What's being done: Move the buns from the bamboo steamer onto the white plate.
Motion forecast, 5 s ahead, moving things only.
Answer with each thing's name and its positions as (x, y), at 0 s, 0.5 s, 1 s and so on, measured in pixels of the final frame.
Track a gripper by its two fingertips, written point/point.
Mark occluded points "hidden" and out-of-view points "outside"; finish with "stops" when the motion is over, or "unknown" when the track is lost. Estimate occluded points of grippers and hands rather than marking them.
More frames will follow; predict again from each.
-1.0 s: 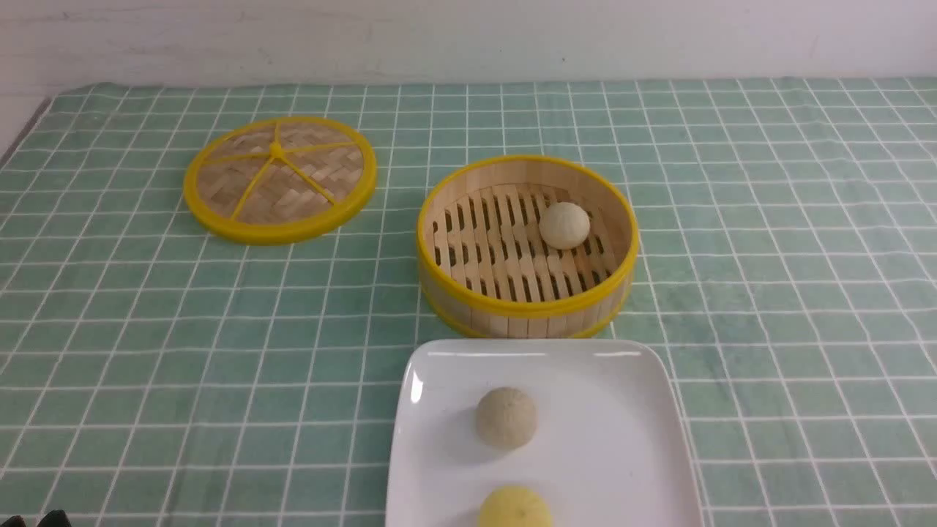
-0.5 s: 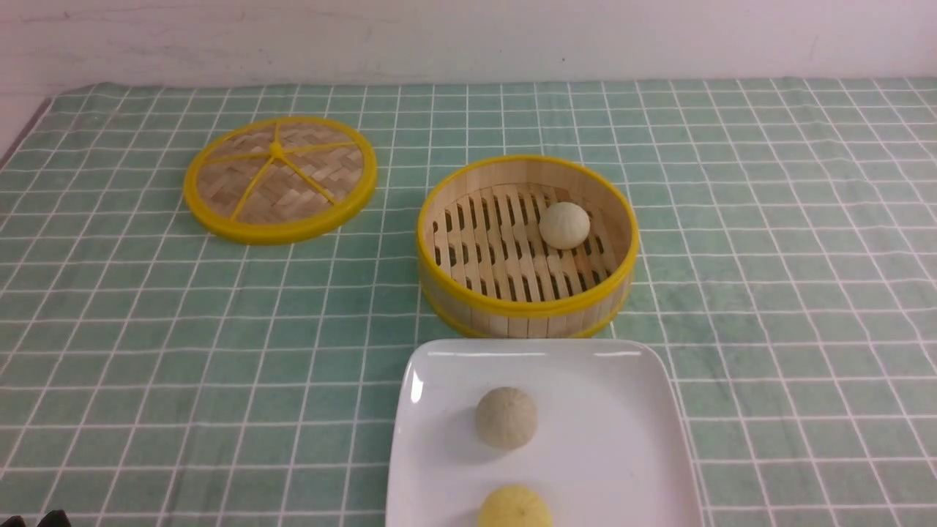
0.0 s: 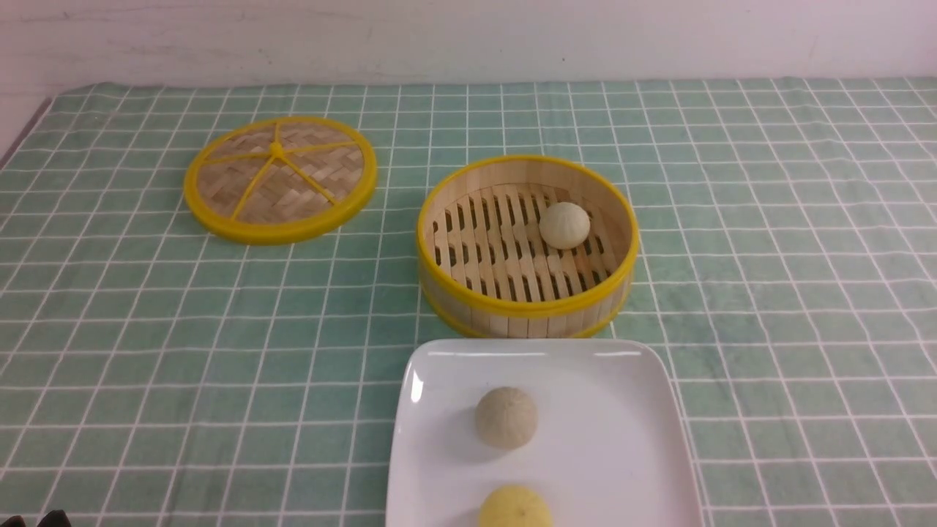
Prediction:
pale white bun: (564, 225) (564, 225) (564, 225) (564, 225) (564, 225) (564, 225) (564, 225) (597, 245) (638, 303) (616, 371) (594, 439)
robot's right gripper: outside outside (884, 508)/(889, 523) outside (702, 391)/(703, 391) (589, 228)/(601, 225) (537, 231)/(566, 223) (568, 207)/(571, 206) (599, 411)/(604, 409) (569, 464)/(615, 440) (782, 432)/(789, 426)

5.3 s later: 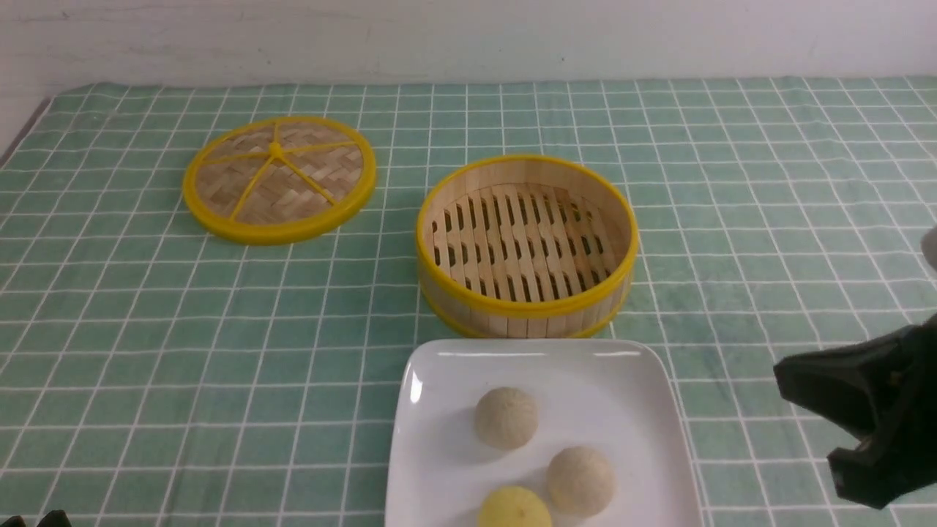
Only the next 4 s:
robot's right gripper: (775, 430)/(775, 430) (749, 366)/(750, 365) (752, 379)/(753, 378) (936, 458)/outside outside outside stops

